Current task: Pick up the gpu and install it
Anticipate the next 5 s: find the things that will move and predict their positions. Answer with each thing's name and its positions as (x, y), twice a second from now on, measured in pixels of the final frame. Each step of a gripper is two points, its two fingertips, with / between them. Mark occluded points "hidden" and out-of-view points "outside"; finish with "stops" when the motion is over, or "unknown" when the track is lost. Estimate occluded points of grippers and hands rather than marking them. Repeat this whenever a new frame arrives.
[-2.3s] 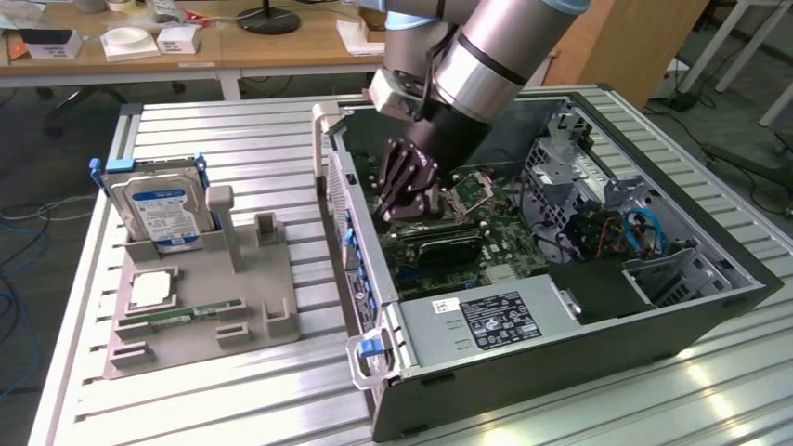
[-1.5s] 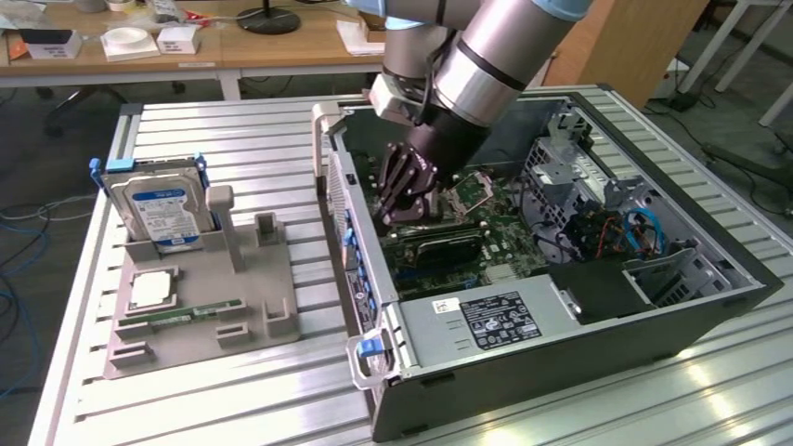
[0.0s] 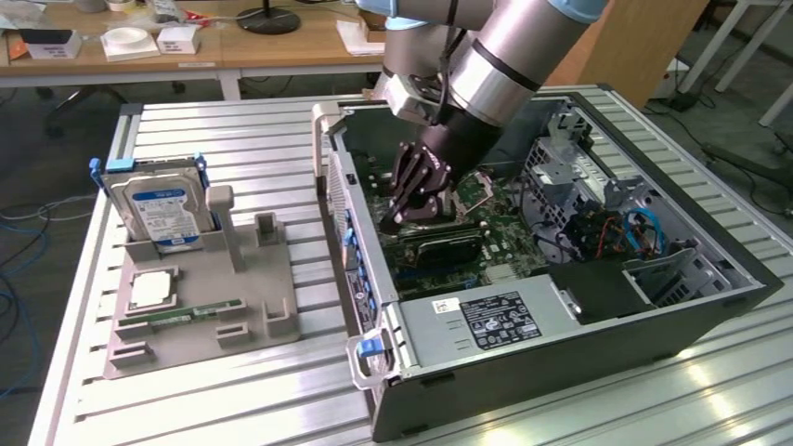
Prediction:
gripper: (388, 232)/(388, 232) (391, 232)/(391, 232) (397, 233)/(398, 233) (403, 236)/(403, 236) (407, 238)/(407, 239) (416, 240)/(416, 240) (427, 241)/(427, 241) (437, 241)/(437, 241) (441, 241)/(441, 241) stops

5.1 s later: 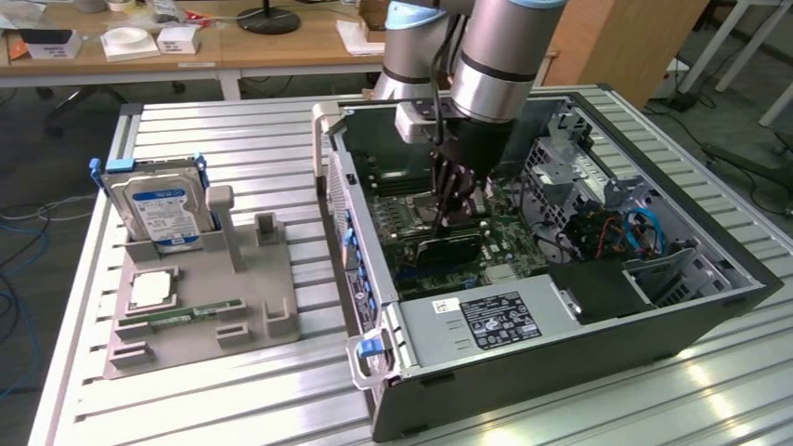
gripper: (440, 235)/(440, 235) (439, 237)/(439, 237) (437, 241)/(437, 241) (438, 235)/(438, 235) (429, 237)/(429, 237) (417, 239)/(417, 239) (407, 240)/(407, 240) (400, 243)/(400, 243) stops

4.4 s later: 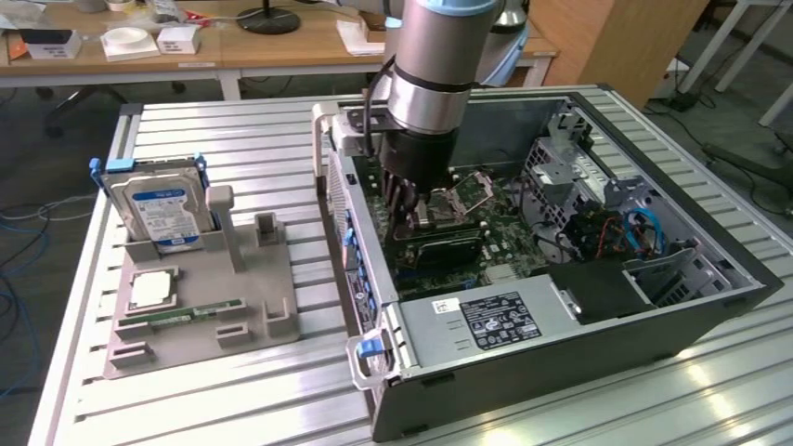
gripper: (393, 250)/(394, 250) (394, 246)/(394, 246) (395, 242)/(395, 242) (395, 242)/(395, 242) (394, 242)/(394, 242) (389, 242)/(389, 242) (388, 240)/(388, 240) (385, 236)/(385, 237) (382, 234)/(382, 234) (381, 233)/(381, 234) (374, 235)/(374, 235)

